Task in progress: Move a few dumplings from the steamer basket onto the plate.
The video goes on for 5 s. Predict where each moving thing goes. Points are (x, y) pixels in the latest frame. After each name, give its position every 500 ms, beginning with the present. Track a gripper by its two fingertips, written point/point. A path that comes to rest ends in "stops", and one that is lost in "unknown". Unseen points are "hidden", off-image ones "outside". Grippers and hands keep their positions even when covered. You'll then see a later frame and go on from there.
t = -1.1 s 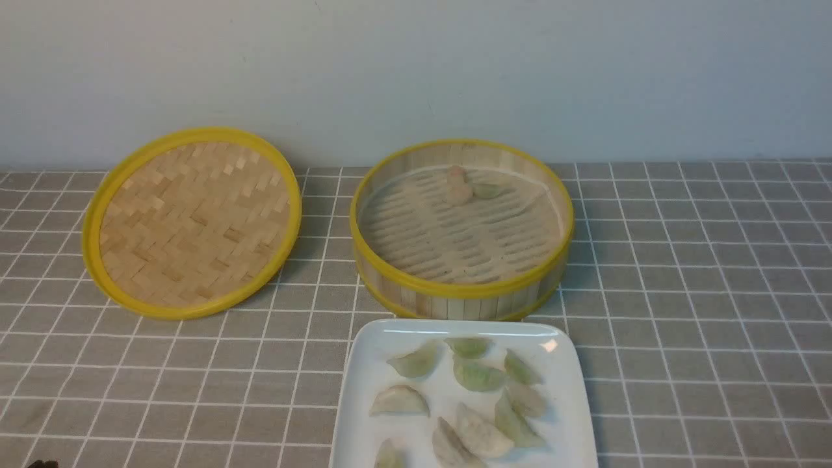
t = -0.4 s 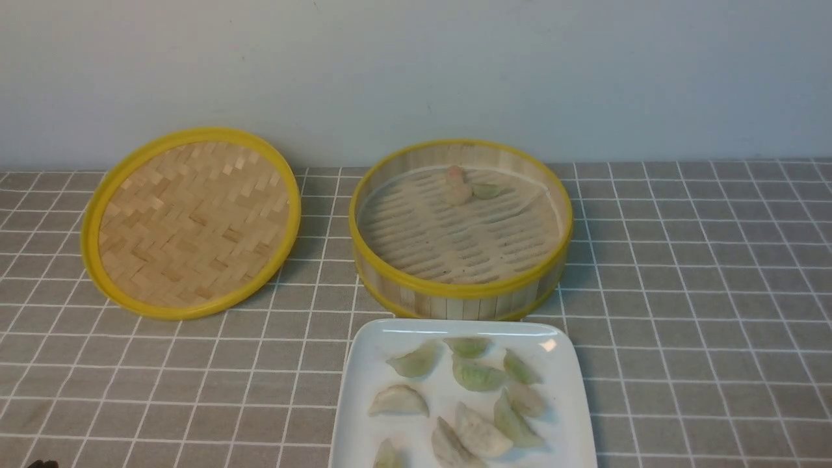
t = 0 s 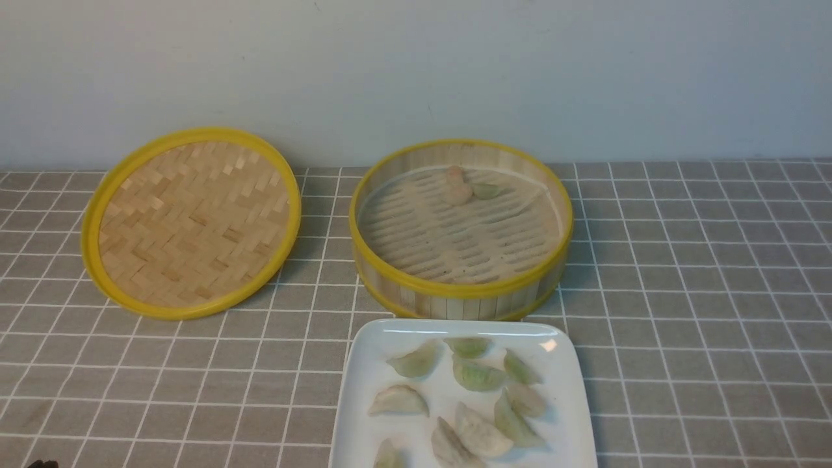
green dumpling: (487, 190) (487, 190) (487, 190) (487, 190) (487, 190) (487, 190) (486, 180) (484, 166) (482, 152) (464, 290) (450, 392)
robot's right gripper: outside outside outside (758, 175)/(758, 175) (583, 132)/(584, 132) (494, 152)/(507, 149) (477, 189)/(503, 181) (481, 189)/(502, 181) (475, 139)/(481, 138) (442, 182)/(449, 180) (428, 379)/(435, 374)

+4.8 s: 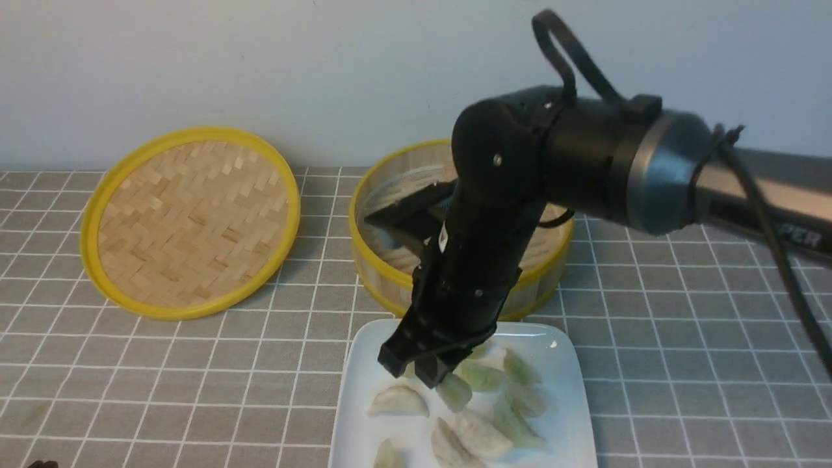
robot's right gripper: (431, 372)/(438, 367) (413, 382)/(439, 365) (404, 242)/(409, 239) outside outside outside outside outside outside outside outside

